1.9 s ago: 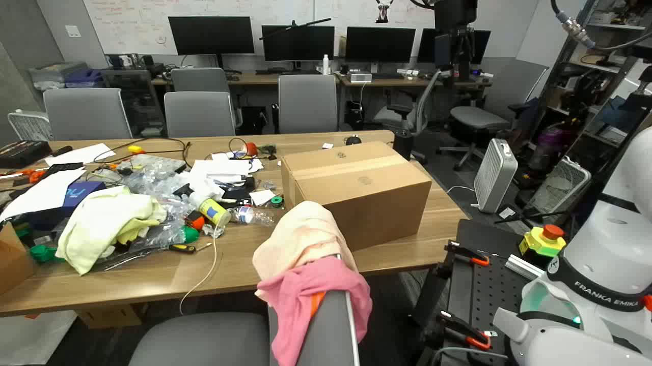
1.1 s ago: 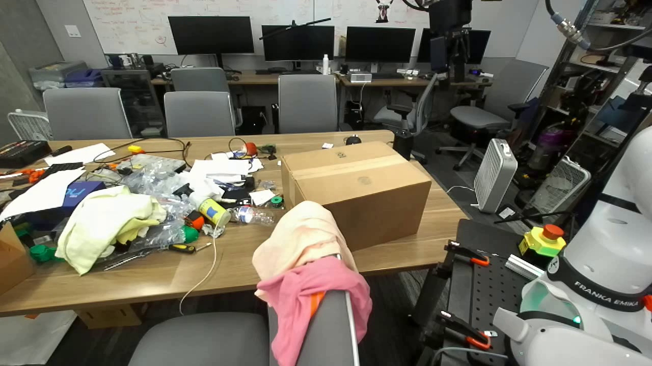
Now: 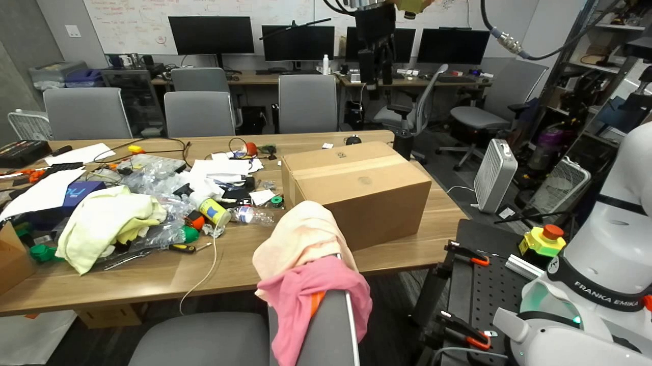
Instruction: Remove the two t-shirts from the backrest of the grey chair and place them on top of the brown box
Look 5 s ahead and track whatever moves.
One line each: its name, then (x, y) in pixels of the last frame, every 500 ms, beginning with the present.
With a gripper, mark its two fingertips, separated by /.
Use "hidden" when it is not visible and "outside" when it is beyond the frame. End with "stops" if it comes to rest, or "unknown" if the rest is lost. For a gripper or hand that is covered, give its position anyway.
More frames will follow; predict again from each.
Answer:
peach t-shirt: (304, 243) (304, 243) (304, 243) (304, 243) (304, 243) (304, 243) (304, 244) (303, 242) (303, 229) (303, 211) (304, 177)
gripper: (387, 85)/(375, 99) (353, 102)/(339, 118) (333, 137)/(319, 152) (322, 151)/(305, 164) (318, 168)/(299, 183) (318, 199)/(298, 219) (323, 212)/(303, 234) (323, 213)/(309, 229) (316, 214)/(313, 217) (311, 190)/(308, 192) (309, 146)/(306, 147)

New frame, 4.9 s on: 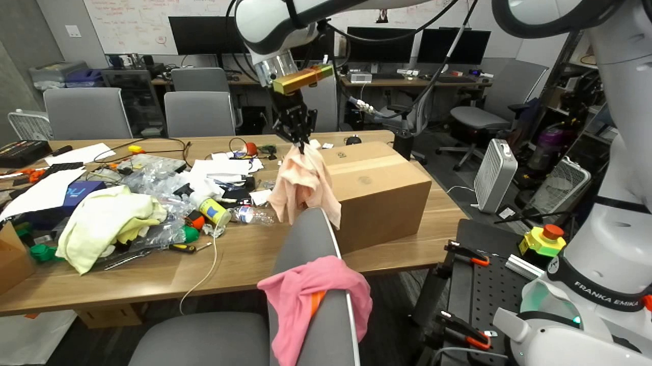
peach t-shirt: (304, 182) (309, 147) (324, 127) (337, 130) (335, 165) stops
gripper: (309, 152)/(305, 154) (316, 113)/(312, 114) (334, 97)/(330, 97) (345, 91)/(341, 91) (351, 88)/(337, 86) (355, 95)/(325, 94) (350, 110)/(321, 119) (359, 126)/(338, 144) (353, 154)/(334, 174) (340, 174)/(320, 195) (336, 188)/(319, 213)

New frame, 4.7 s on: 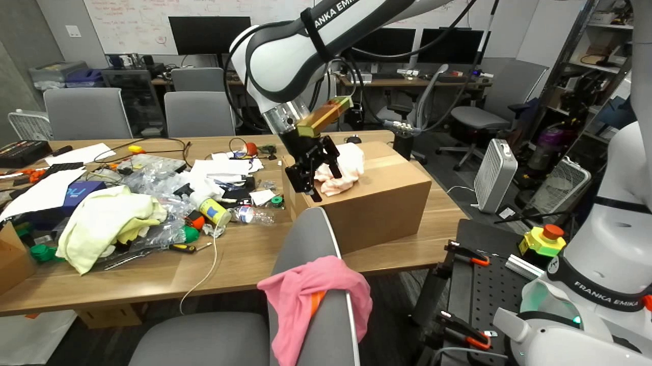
pink t-shirt: (312, 300) (312, 300) (312, 300) (312, 300) (312, 300) (312, 300) (314, 301) (315, 300) (316, 295) (316, 282) (313, 266)
gripper: (338, 178)/(319, 200) (335, 195)/(320, 222) (334, 222)/(326, 258) (329, 233)/(322, 273) (317, 232)/(307, 271) (316, 246)/(304, 286) (317, 251)/(305, 290) (323, 247)/(310, 285) (321, 241)/(309, 277) (322, 245)/(316, 264) (317, 244)/(316, 247)

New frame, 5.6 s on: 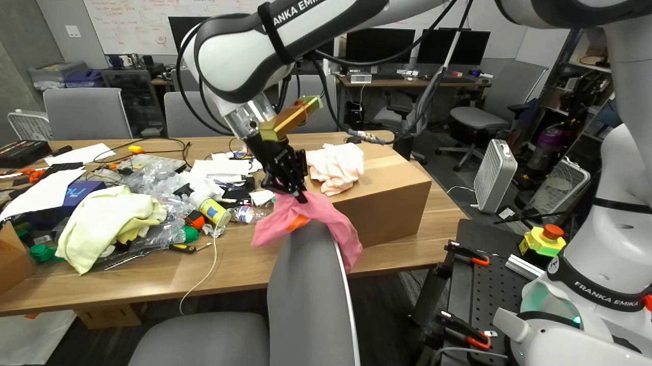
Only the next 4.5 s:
pink t-shirt: (311, 222) (311, 177) (315, 146) (335, 128) (338, 140) (340, 151) (342, 162) stops
gripper: (307, 199)/(304, 202) (303, 149)/(300, 151) (318, 114)/(314, 114) (341, 97)/(337, 97) (349, 93)/(345, 93) (356, 97)/(336, 93) (363, 115)/(334, 116) (382, 131)/(356, 144) (389, 144)/(368, 154) (400, 155)/(382, 165)

